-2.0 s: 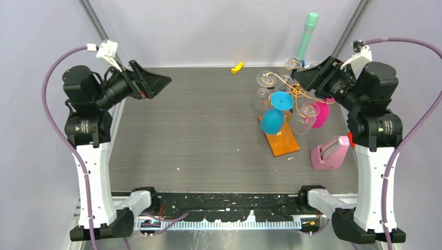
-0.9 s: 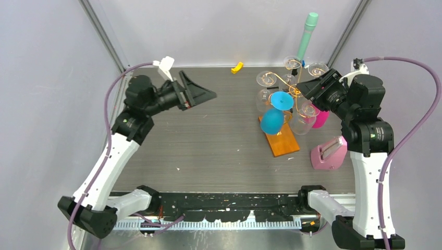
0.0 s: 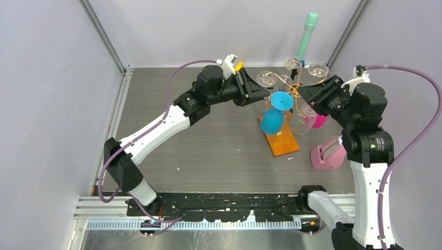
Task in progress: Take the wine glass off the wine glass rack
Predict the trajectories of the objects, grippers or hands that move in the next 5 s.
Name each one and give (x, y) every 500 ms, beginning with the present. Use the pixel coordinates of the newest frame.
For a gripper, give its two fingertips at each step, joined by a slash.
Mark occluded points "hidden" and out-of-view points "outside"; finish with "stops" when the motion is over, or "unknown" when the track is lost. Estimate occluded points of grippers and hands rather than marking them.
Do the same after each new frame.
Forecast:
blue wine glass: (276, 113) (276, 113) (276, 113) (275, 113) (277, 113) (273, 110) (268, 104) (276, 100) (279, 104) (280, 104) (284, 111)
robot's left gripper: (263, 97)/(269, 93) (270, 97)/(274, 94) (271, 98)/(276, 94) (274, 101)/(276, 99) (275, 101)/(275, 101) (269, 99)/(269, 98) (261, 91)/(261, 91) (271, 87)/(271, 87) (278, 93)/(278, 93) (278, 94)/(278, 94) (282, 101)/(282, 101)

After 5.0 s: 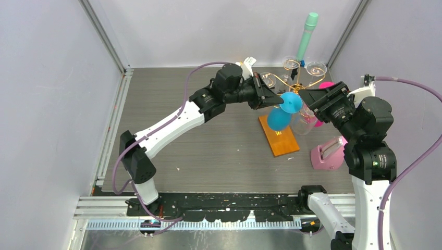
blue wine glass: (284, 112) (259, 103) (232, 94) (218, 69) (213, 57) (210, 57) (208, 64) (208, 75) (212, 91) (218, 105) (223, 110)
robot's left gripper: (282, 101)/(282, 101) (271, 111)/(271, 110) (224, 94)/(225, 94) (202, 58)/(202, 58) (187, 46)/(186, 46) (181, 49)/(180, 48) (179, 55)/(174, 50) (187, 86)/(180, 72) (175, 110)/(189, 105) (159, 117)/(179, 114) (161, 121)/(180, 118)
robot's right gripper: (300, 90)/(306, 96) (299, 91)/(304, 97) (291, 86)/(293, 93) (248, 63)/(255, 72) (237, 55)/(244, 66) (231, 61)/(228, 65) (232, 62)/(231, 62) (218, 61)/(218, 61) (211, 91)/(211, 90) (212, 107)/(212, 107) (218, 107)/(218, 107)

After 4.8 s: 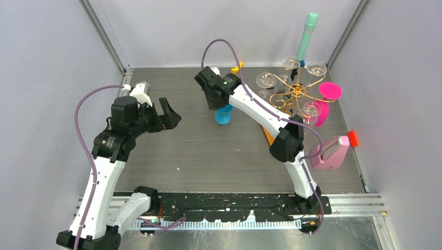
slim clear wine glass: (264, 93) (264, 93) (264, 93) (264, 93) (264, 93) (264, 93) (264, 93) (264, 93) (263, 92) (263, 88) (269, 82)
robot's left gripper: (160, 120)/(180, 117) (161, 122)/(181, 119) (160, 122)/(180, 119) (177, 110)/(192, 107) (214, 86)/(226, 79) (239, 76)/(247, 65) (256, 78)/(261, 71) (260, 78)/(262, 75) (261, 78)/(262, 78) (262, 73)/(262, 73) (267, 65)/(267, 65)
robot's right gripper: (216, 108)/(216, 108) (219, 108)/(221, 108) (212, 97)/(221, 95) (219, 85)/(224, 84) (261, 83)/(262, 83) (278, 86)/(285, 87) (279, 91)/(286, 93) (278, 93)/(284, 94) (278, 93)/(284, 95) (280, 94)/(286, 95) (282, 95)/(288, 96)

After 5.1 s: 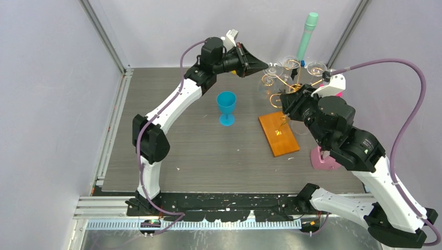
slim clear wine glass: (269, 81) (271, 97) (253, 99) (226, 96) (223, 106) (221, 113) (221, 111) (228, 93) (228, 88) (225, 85) (221, 83)
robot's left gripper: (267, 66)/(268, 66) (268, 81)/(268, 81) (256, 83)/(256, 83) (219, 84)/(219, 84) (211, 98)/(211, 98) (211, 99)/(211, 99) (210, 103)/(210, 91) (199, 112)/(204, 99) (205, 102)/(203, 93) (207, 93)/(203, 88) (205, 90)/(205, 90)
robot's right gripper: (282, 95)/(288, 97) (283, 96)/(289, 97) (271, 96)/(284, 99) (247, 109)/(259, 104) (219, 114)/(227, 102) (213, 110)/(215, 105) (213, 104)/(214, 103) (229, 75)/(230, 75) (238, 70)/(238, 71) (232, 69)/(232, 69) (231, 69)/(231, 71)

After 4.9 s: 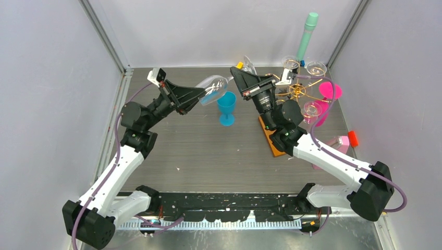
slim clear wine glass: (223, 84) (209, 77) (194, 88) (185, 113) (192, 112) (198, 112) stops
robot's left gripper: (205, 90)/(205, 90) (199, 84)/(198, 84) (184, 84)/(185, 84) (187, 109)/(188, 109) (200, 105)/(201, 105) (201, 109)/(202, 109) (199, 100)/(208, 101) (179, 92)/(201, 94) (173, 106)/(194, 109) (176, 116)/(197, 119) (179, 118)/(199, 121)
robot's right gripper: (232, 69)/(232, 70) (224, 74)/(226, 77) (218, 79)/(224, 81) (227, 85)/(239, 85) (232, 89)/(244, 90) (241, 89)/(253, 90) (248, 89)/(261, 90) (275, 85)/(294, 88) (308, 79)/(335, 86) (311, 90)/(333, 101) (312, 89)/(331, 101)

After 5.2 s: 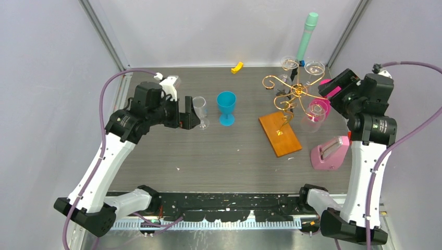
large clear wine glass: (313, 117) (311, 118) (311, 120) (318, 122) (318, 124) (316, 126) (310, 124) (310, 117) (317, 114) (330, 121) (339, 124)
clear wine glass: (286, 76) (286, 76) (286, 76) (286, 76) (283, 78) (276, 84) stops
clear wine glass: (309, 80) (309, 80) (309, 80) (309, 80) (307, 81) (301, 84) stops
robot's right gripper: (320, 87)/(335, 101) (318, 94)/(327, 105) (319, 102)/(323, 108) (322, 105)/(323, 106) (323, 107)/(324, 108) (325, 111)/(325, 113) (319, 110)/(319, 111) (320, 102)/(320, 103) (327, 99)/(327, 100) (342, 106)/(342, 108) (359, 112)/(359, 114)

